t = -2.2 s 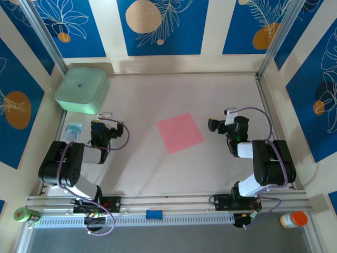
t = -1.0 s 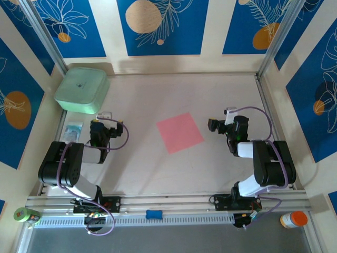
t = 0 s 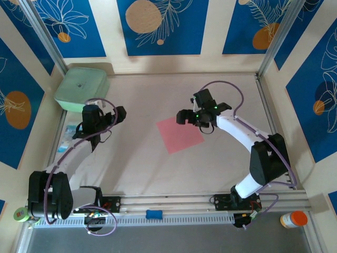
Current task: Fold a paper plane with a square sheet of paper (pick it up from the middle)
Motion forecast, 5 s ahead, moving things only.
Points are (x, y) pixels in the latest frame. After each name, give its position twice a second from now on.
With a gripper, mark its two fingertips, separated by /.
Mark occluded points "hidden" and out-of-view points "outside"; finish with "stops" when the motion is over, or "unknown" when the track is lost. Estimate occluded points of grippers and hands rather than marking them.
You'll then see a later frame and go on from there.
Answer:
pink paper sheet: (180, 133) (180, 133) (180, 133) (178, 136) (175, 140) (174, 141) (169, 143) (166, 145) stops
robot's left gripper: (107, 116)/(122, 110) (112, 119)/(125, 112) (115, 122)/(128, 115) (118, 124)/(131, 116) (123, 130)/(136, 121) (135, 134)/(148, 125) (142, 137)/(155, 129) (145, 138)/(160, 131) (155, 141)/(172, 142) (158, 143)/(175, 145) (159, 144)/(174, 145)
robot's right gripper: (180, 120)/(196, 122) (168, 142)/(184, 143) (178, 134)/(192, 137) (173, 142)/(188, 148) (172, 125)/(185, 133) (173, 131)/(184, 137) (170, 138)/(181, 143) (176, 128)/(187, 135) (200, 128)/(214, 139) stops

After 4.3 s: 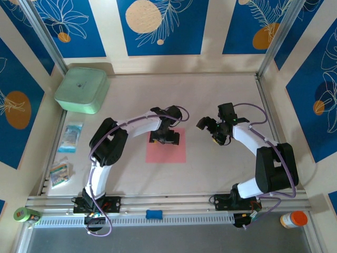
pink paper sheet: (166, 145) (166, 146) (167, 146) (167, 147) (170, 140) (168, 142) (168, 142) (166, 144) (165, 144) (162, 145) (161, 146)
robot's left gripper: (157, 142)/(174, 144) (158, 144)/(174, 145) (159, 144)/(174, 145) (164, 144)/(170, 145) (170, 135)/(173, 134) (163, 141)/(166, 140) (162, 141)/(166, 140) (153, 147)/(163, 144) (154, 148)/(165, 144) (153, 148)/(160, 146) (153, 148)/(159, 147)
robot's right gripper: (200, 128)/(214, 139) (200, 129)/(214, 140) (200, 129)/(214, 140) (201, 127)/(214, 137) (193, 125)/(203, 132) (178, 138)/(182, 140) (175, 142)/(176, 143) (175, 144)/(176, 145) (172, 145)/(174, 146) (176, 140)/(179, 141) (180, 139)/(183, 140)

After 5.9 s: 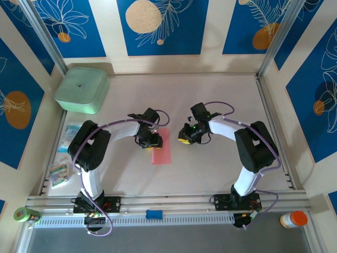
robot's left gripper: (152, 148)/(159, 148) (152, 149)/(159, 148) (152, 149)/(159, 148) (152, 149)/(159, 148) (151, 150)/(159, 149) (152, 148)/(159, 147) (151, 139)/(159, 138) (161, 143)/(164, 142) (156, 147)/(158, 147) (151, 148)/(153, 147) (154, 145)/(156, 144)
robot's right gripper: (180, 140)/(183, 141) (179, 140)/(182, 141) (178, 142)/(180, 143) (170, 144)/(172, 144) (168, 145)/(168, 145) (169, 146)/(169, 146) stops

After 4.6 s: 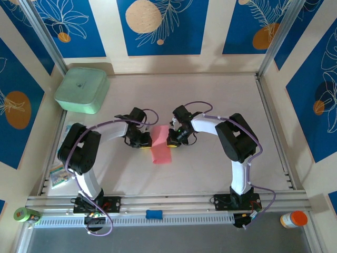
robot's left gripper: (148, 147)/(150, 147) (156, 146)/(158, 146) (150, 154)/(152, 154) (155, 152)/(157, 152) (149, 161)/(151, 161) (154, 155)/(156, 155) (149, 166)/(151, 165) (157, 143)/(159, 143) (158, 141)/(160, 141) (156, 143)/(158, 143) (150, 138)/(152, 137)

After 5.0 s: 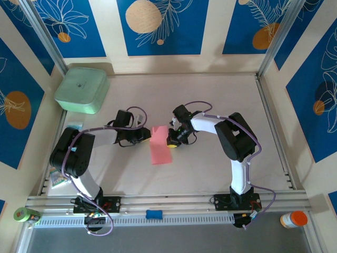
pink paper sheet: (160, 145) (160, 145) (160, 145) (160, 145) (160, 145) (160, 145) (160, 146) (161, 146) (165, 142) stops
robot's left gripper: (150, 137)/(152, 137) (155, 138)/(157, 137) (147, 138)/(148, 137) (153, 133)/(155, 133) (151, 136)/(152, 135) (151, 131)/(152, 130) (151, 133)/(153, 132) (136, 128)/(138, 127) (152, 132)/(153, 131) stops
robot's right gripper: (171, 147)/(171, 147) (171, 147)/(171, 147) (171, 147)/(171, 147) (171, 147)/(171, 147) (171, 147)/(171, 147) (171, 147)/(171, 147) (171, 147)/(171, 147) (171, 145)/(171, 145) (173, 139)/(173, 139) (170, 132)/(170, 132) (158, 144)/(158, 144)

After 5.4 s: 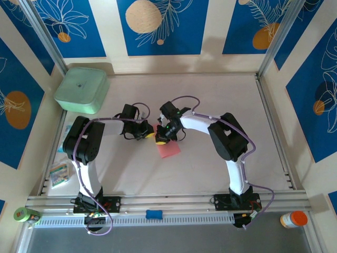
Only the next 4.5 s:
robot's left gripper: (154, 134)/(154, 133) (155, 132)/(156, 131) (153, 134)/(154, 133) (153, 134)/(154, 133) (153, 134)/(154, 133) (152, 127)/(155, 125) (147, 131)/(152, 127) (156, 135)/(160, 131) (165, 134)/(168, 132) (164, 136)/(166, 134)
robot's right gripper: (158, 143)/(158, 143) (158, 145)/(158, 145) (159, 147)/(159, 147) (161, 153)/(161, 153) (164, 159)/(164, 159) (170, 137)/(170, 137) (162, 138)/(164, 138) (170, 132)/(173, 133) (182, 140)/(188, 144) (179, 144)/(185, 147)

